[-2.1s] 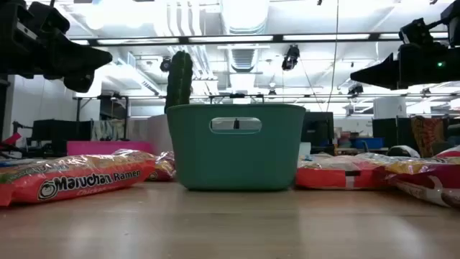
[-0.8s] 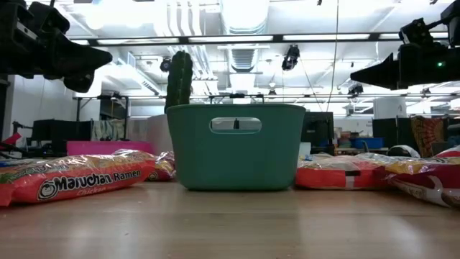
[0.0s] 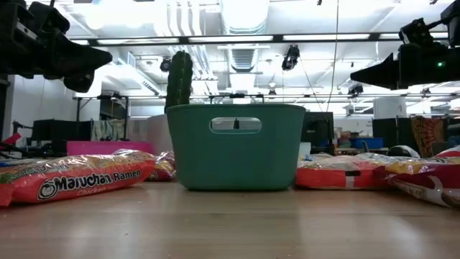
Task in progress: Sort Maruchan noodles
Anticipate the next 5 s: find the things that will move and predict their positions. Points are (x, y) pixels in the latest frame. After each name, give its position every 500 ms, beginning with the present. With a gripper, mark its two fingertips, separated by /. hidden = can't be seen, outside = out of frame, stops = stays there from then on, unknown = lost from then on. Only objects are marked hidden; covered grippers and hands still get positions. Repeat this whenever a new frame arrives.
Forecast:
robot's left gripper: (110, 59)/(110, 58) (110, 59)/(110, 58) (110, 59)/(110, 58) (110, 59)/(110, 58) outside outside outside outside (198, 30)/(198, 30) (200, 43)/(200, 43) (200, 41)/(200, 41)
robot's right gripper: (351, 87)/(351, 87) (351, 87)/(351, 88) (351, 87)/(351, 88) (351, 87)/(351, 88) (350, 80)/(350, 81) (350, 92)/(351, 97) (350, 93)/(351, 97) (348, 87)/(350, 92) (346, 70)/(347, 76) (334, 70)/(335, 75) (323, 91)/(328, 95)

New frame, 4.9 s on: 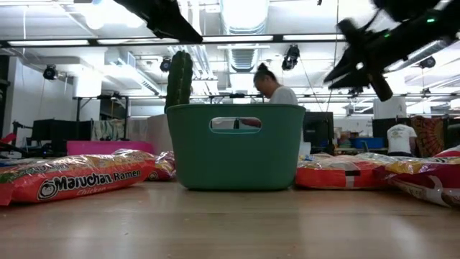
blue noodle packet: (319, 163) (319, 163) (319, 163) (319, 163) (320, 162) (317, 146) (299, 98) (260, 60) (236, 101) (227, 117) (227, 126)
robot's left gripper: (201, 41)/(201, 41) (198, 44)/(198, 44) (198, 45)/(198, 45) (198, 44)/(198, 44) (207, 56)/(207, 56) (206, 57)/(206, 57) (205, 53)/(205, 53) (196, 24)/(196, 24) (185, 28)/(185, 27) (191, 53)/(190, 52) (193, 74)/(190, 70)
robot's right gripper: (324, 86)/(327, 90) (316, 100)/(330, 107) (330, 129)/(346, 139) (318, 157)/(335, 164) (312, 160)/(320, 164) (311, 139)/(311, 139) (299, 80)/(299, 80) (259, 47)/(259, 47) (234, 89)/(234, 89) (236, 106)/(236, 106) (240, 111)/(242, 112)

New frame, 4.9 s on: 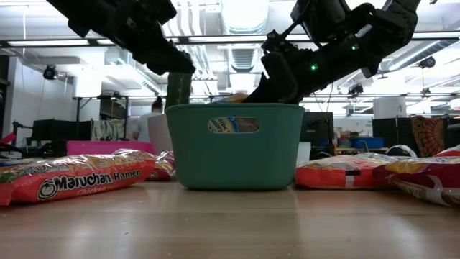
green plastic basket: (236, 147) (236, 147) (236, 147) (236, 147) (236, 147) (236, 147) (236, 147) (236, 147) (233, 147) (229, 147) (225, 147)
blue noodle packet: (227, 122) (227, 142) (227, 142) (227, 142) (227, 142) (229, 142) (229, 137) (230, 132) (227, 131) (224, 131) (221, 133)
robot's left gripper: (194, 71)/(191, 67) (186, 86)/(182, 83) (176, 98)/(172, 95) (178, 105)/(173, 101) (185, 138)/(179, 130) (190, 142)/(184, 134) (199, 125)/(199, 125) (211, 113)/(211, 113) (219, 105)/(219, 105) (215, 111)/(215, 111) (205, 107)/(205, 107)
robot's right gripper: (239, 110)/(241, 111) (246, 116)/(251, 116) (239, 87)/(241, 93) (234, 110)/(234, 114) (233, 110)/(234, 115) (233, 110)/(234, 115) (236, 110)/(237, 116) (241, 97)/(238, 102) (234, 93)/(231, 98) (230, 109)/(229, 110) (230, 113)/(230, 114)

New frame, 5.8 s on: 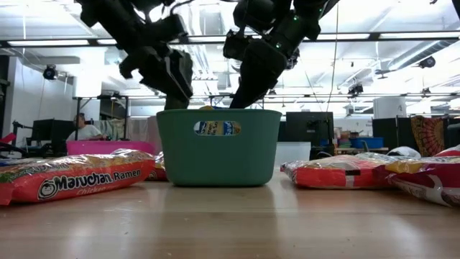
orange Maruchan noodle packet: (338, 174) (338, 174) (338, 174) (332, 173) (314, 169) (301, 166) stops
robot's left gripper: (191, 94)/(185, 98) (188, 70)/(184, 70) (187, 54)/(183, 52) (188, 53)/(184, 51) (192, 46)/(190, 44) (194, 43)/(191, 41) stops
robot's right gripper: (233, 110)/(232, 112) (252, 72)/(253, 77) (316, 84)/(316, 91) (346, 157)/(346, 157) (314, 160)/(314, 160) (304, 146)/(304, 146) (303, 126)/(306, 129) (312, 142)/(329, 153) (313, 154)/(330, 166) (298, 157)/(313, 174) (299, 160)/(305, 166)

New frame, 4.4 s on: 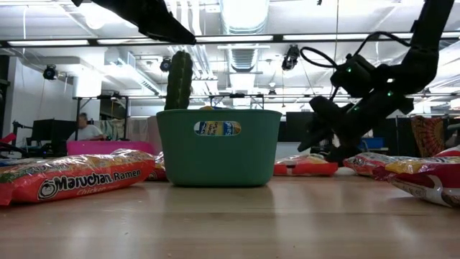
orange Maruchan noodle packet: (300, 166) (302, 166) (299, 154) (294, 129) (302, 127) (316, 155) (316, 155) (316, 155) (316, 154) (316, 151) (307, 133)
robot's left gripper: (195, 42)/(193, 40) (195, 42)/(193, 39) (195, 42)/(193, 39) (198, 36)/(197, 33) (202, 22)/(203, 18) (196, 36)/(198, 34) stops
robot's right gripper: (300, 153)/(315, 171) (299, 161)/(307, 170) (296, 139)/(296, 139) (293, 98)/(293, 98) (292, 68)/(292, 68) (296, 91)/(296, 92) (318, 112)/(330, 119) (325, 126)/(338, 137) (318, 140)/(326, 154) (319, 142)/(321, 146) (312, 110)/(312, 110)

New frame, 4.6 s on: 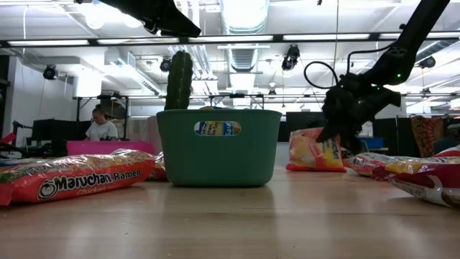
orange Maruchan noodle packet: (316, 150) (304, 129) (293, 108) (285, 98) (287, 128) (291, 142) (295, 145) stops
robot's left gripper: (197, 35)/(199, 32) (197, 35)/(198, 33) (192, 29)/(193, 29) (186, 36)/(188, 39) (184, 43)/(185, 46) (184, 43)/(185, 46) (184, 43)/(186, 45) (181, 49)/(183, 50) (165, 69)/(170, 66) (88, 118)/(95, 120) (83, 137)/(88, 136)
robot's right gripper: (319, 139)/(319, 142) (309, 101)/(309, 101) (297, 74)/(297, 74) (284, 84)/(284, 84) (284, 113)/(284, 113) (293, 124)/(293, 124) (291, 130)/(295, 129) (294, 126)/(304, 123) (289, 86)/(297, 87) (287, 74)/(293, 74) (287, 80)/(293, 79)

